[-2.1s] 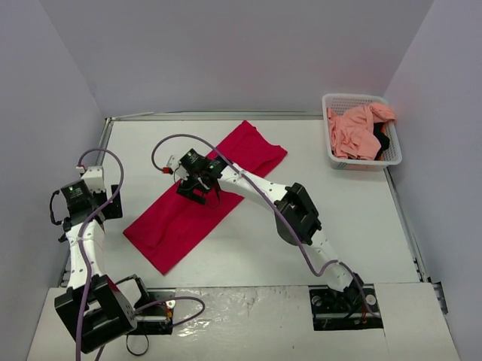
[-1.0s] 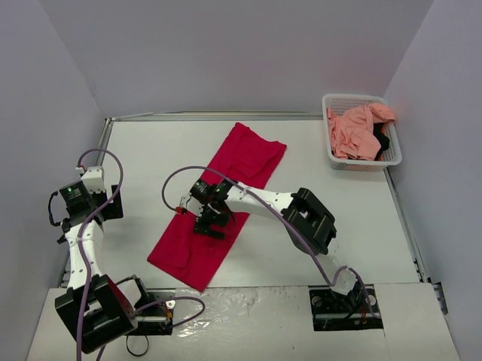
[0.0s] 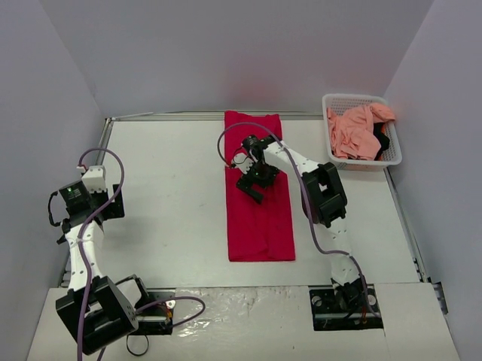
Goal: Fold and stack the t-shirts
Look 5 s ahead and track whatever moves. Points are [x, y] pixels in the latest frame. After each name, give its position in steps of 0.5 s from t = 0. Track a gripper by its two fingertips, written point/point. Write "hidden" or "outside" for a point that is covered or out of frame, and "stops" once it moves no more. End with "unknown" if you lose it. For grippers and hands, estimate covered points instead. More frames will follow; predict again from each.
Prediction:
red t-shirt: [258, 190] [256, 183] [255, 180] stops
left gripper: [117, 185]/[88, 186] [117, 185]/[88, 185] [119, 184]/[89, 184] [120, 183]/[90, 184] [135, 192]/[99, 181] [143, 196]/[105, 181] [146, 197]/[110, 183] stops
right gripper: [261, 202]/[273, 183] [262, 191]/[274, 174] [268, 184]/[279, 168] [273, 177]/[284, 162] [302, 199]/[317, 188] [317, 206]/[334, 198] [323, 203]/[341, 198] stops

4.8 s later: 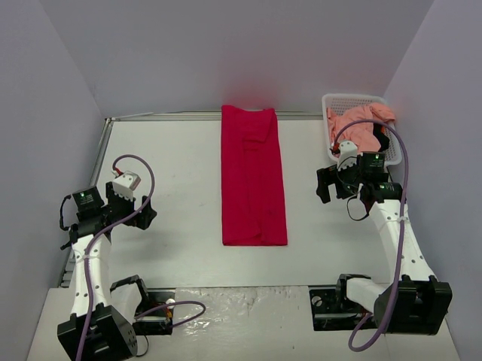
left gripper: [145, 197]/[110, 183] [146, 198]/[111, 183] [147, 198]/[111, 183] [147, 198]/[111, 183] [147, 198]/[112, 183] [148, 198]/[112, 183] [149, 199]/[114, 184] [169, 210]/[142, 183] [211, 238]/[203, 195] [226, 260]/[226, 219] [236, 270]/[241, 235]

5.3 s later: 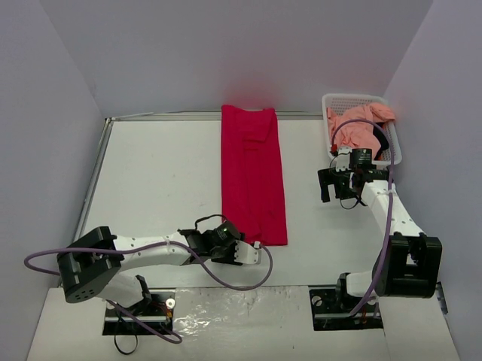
left gripper: [238, 262]/[242, 235] [235, 253]/[238, 230] [229, 247]/[232, 233] [223, 240]/[226, 234] [222, 237]/[225, 233] [223, 237]/[226, 234] [222, 240]/[225, 237] [221, 240]/[224, 237] [219, 237]/[222, 235] [221, 236]/[224, 233] [222, 233]/[225, 231]
right gripper: [325, 202]/[341, 199] [325, 202]/[341, 199] [326, 202]/[341, 199] [321, 205]/[337, 199] [311, 216]/[323, 205] [302, 231]/[309, 219] [288, 237]/[293, 226] [287, 235]/[293, 224] [294, 225]/[300, 213] [302, 228]/[310, 216] [297, 241]/[303, 228]

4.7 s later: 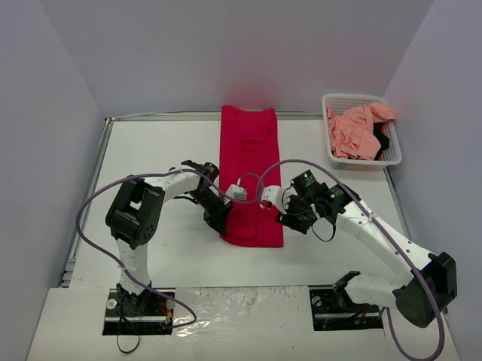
red t-shirt: [250, 178] [250, 178] [250, 178] [250, 178] [250, 177] [249, 176] [249, 178] [249, 175] [249, 171] [249, 167] [249, 164]
left gripper: [222, 234]/[225, 232] [222, 233]/[225, 230] [221, 234]/[224, 231] [221, 234]/[224, 231] [218, 233]/[221, 229] [215, 231]/[218, 228] [212, 233]/[215, 230] [213, 227]/[216, 224] [213, 214]/[216, 211] [213, 191]/[216, 188] [216, 169]/[219, 167]
right gripper: [305, 233]/[312, 220] [294, 244]/[298, 232] [285, 250]/[290, 239] [281, 247]/[285, 241] [281, 242]/[284, 239] [282, 239]/[285, 236] [283, 240]/[286, 237] [284, 229]/[287, 226] [283, 213]/[286, 210] [281, 190]/[284, 187] [281, 170]/[284, 167]

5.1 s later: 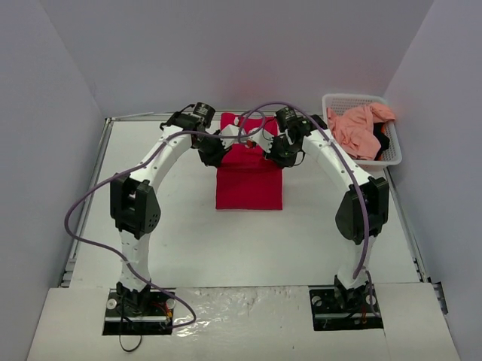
red t-shirt: [249, 163] [249, 163] [249, 162] [249, 162] [249, 162] [249, 162] [249, 162] [249, 162] [249, 162] [249, 164] [247, 176]
left gripper: [216, 167]/[219, 165] [216, 164]/[219, 162] [214, 163]/[229, 150] [213, 167]/[233, 151] [210, 185]/[228, 166] [209, 202]/[226, 183] [214, 211]/[230, 192] [215, 214]/[230, 193] [216, 213]/[231, 193] [215, 212]/[223, 203] [212, 218]/[217, 212]
right gripper: [281, 168]/[284, 165] [279, 164]/[282, 161] [284, 168]/[288, 157] [285, 169]/[290, 156] [287, 184]/[292, 170] [288, 201]/[292, 186] [284, 211]/[290, 195] [282, 216]/[289, 199] [280, 216]/[288, 202] [280, 213]/[284, 207] [280, 217]/[284, 212]

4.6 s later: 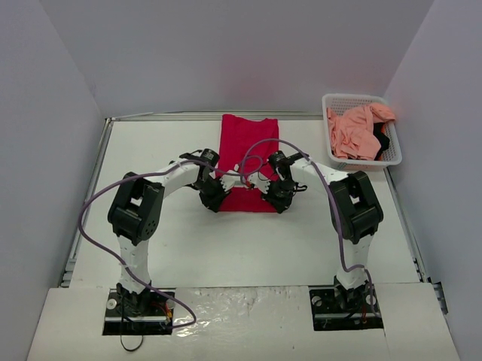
red t-shirt: [249, 165] [247, 177] [245, 190] [243, 199] [243, 197] [243, 195] stops
left gripper: [215, 211]/[221, 205] [211, 218]/[216, 213] [207, 226]/[211, 221] [204, 227]/[208, 224] [203, 203]/[206, 199] [205, 187]/[208, 183] [195, 183]/[202, 169] [184, 180]/[196, 156] [180, 182]/[189, 154] [178, 185]/[181, 156] [177, 189]/[173, 159]
right gripper: [279, 213]/[284, 208] [280, 217]/[284, 212] [281, 221]/[285, 217] [280, 222]/[284, 219] [279, 193]/[283, 190] [277, 180]/[280, 177] [277, 180]/[282, 172] [277, 180]/[284, 168] [262, 191]/[270, 180] [240, 205]/[249, 198] [218, 219]/[227, 217]

